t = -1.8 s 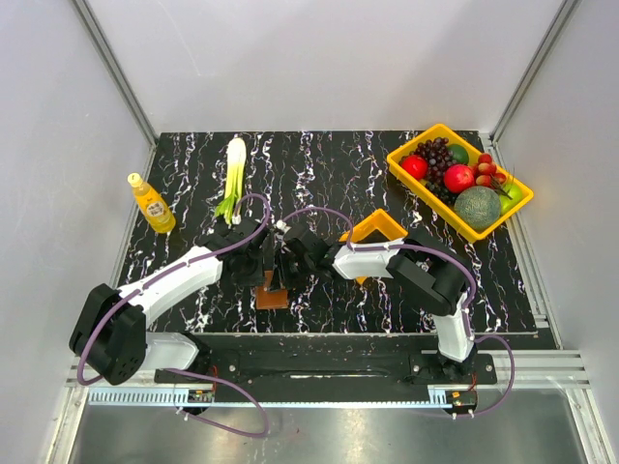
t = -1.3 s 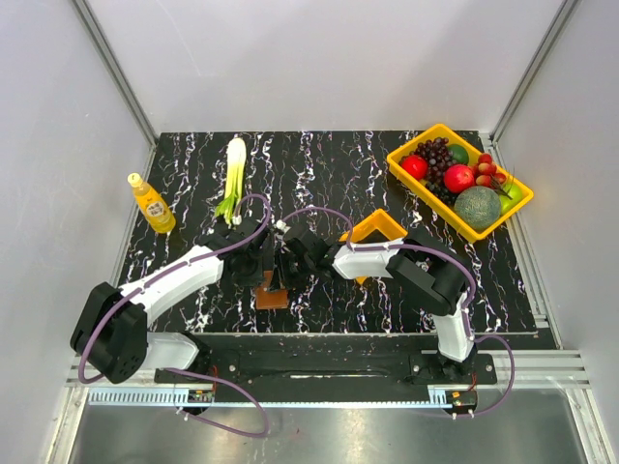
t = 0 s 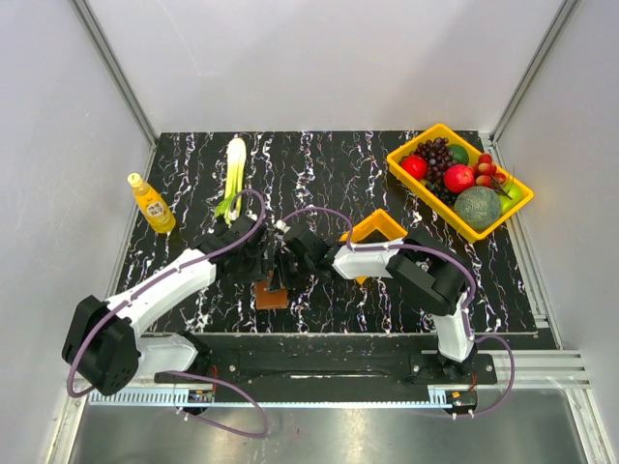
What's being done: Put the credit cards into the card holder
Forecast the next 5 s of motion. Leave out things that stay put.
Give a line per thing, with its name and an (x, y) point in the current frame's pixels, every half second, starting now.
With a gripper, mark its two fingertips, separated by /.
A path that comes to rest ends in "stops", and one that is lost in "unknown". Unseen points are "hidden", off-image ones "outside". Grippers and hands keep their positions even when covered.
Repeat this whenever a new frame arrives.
left gripper: (260, 281)/(269, 272) (265, 287)/(271, 273) (266, 288)/(272, 274) (263, 285)/(271, 274) (264, 285)/(271, 274) (268, 286)/(274, 279) (270, 287)/(277, 280) (263, 285)/(268, 275) (252, 300)/(256, 290) (257, 304)/(263, 297) (257, 304)/(263, 297)

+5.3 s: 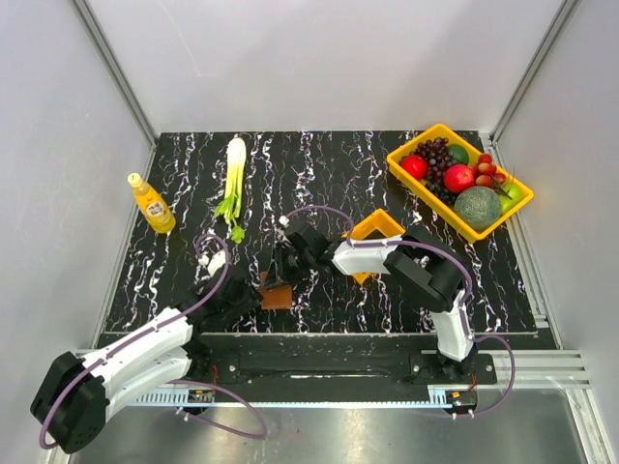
left gripper: (257, 304)/(263, 297) (257, 304)/(263, 297) (257, 304)/(262, 297) (257, 304)/(262, 297) (257, 304)/(262, 297) (257, 304)/(262, 297) (257, 304)/(262, 297) (259, 304)/(263, 296) (262, 302)/(266, 294) (267, 299)/(271, 289) (271, 300)/(276, 284)

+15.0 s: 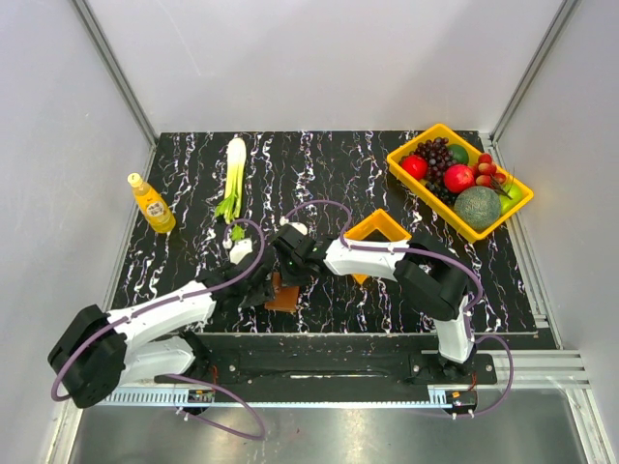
left gripper: (271, 299)/(274, 286) (271, 297)/(276, 287) (277, 295)/(282, 285) (275, 294)/(280, 284) (274, 293)/(279, 282) (276, 291)/(280, 279) (276, 291)/(281, 280) (276, 292)/(281, 283) (266, 285)/(272, 275) (254, 275)/(260, 264) (254, 278)/(260, 268)

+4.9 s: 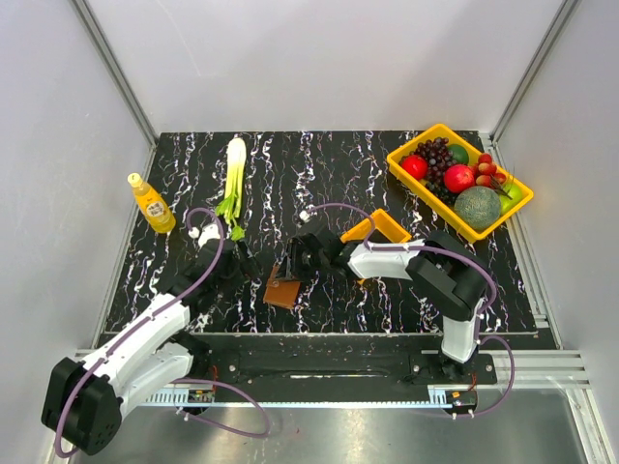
left gripper: (254, 278)/(260, 268) (254, 278)/(261, 268) (256, 279)/(263, 269) (258, 280)/(265, 270) (259, 282)/(266, 273) (261, 284)/(268, 277) (262, 287)/(270, 280) (266, 289)/(274, 283) (263, 287)/(272, 283) stops
right gripper: (275, 278)/(287, 279) (275, 283)/(287, 282) (275, 285)/(287, 284) (275, 284)/(287, 283) (276, 283)/(288, 283) (277, 284)/(289, 283) (278, 284)/(290, 282) (280, 283)/(291, 282) (282, 281)/(293, 280) (285, 281)/(295, 279) (288, 283)/(299, 281)

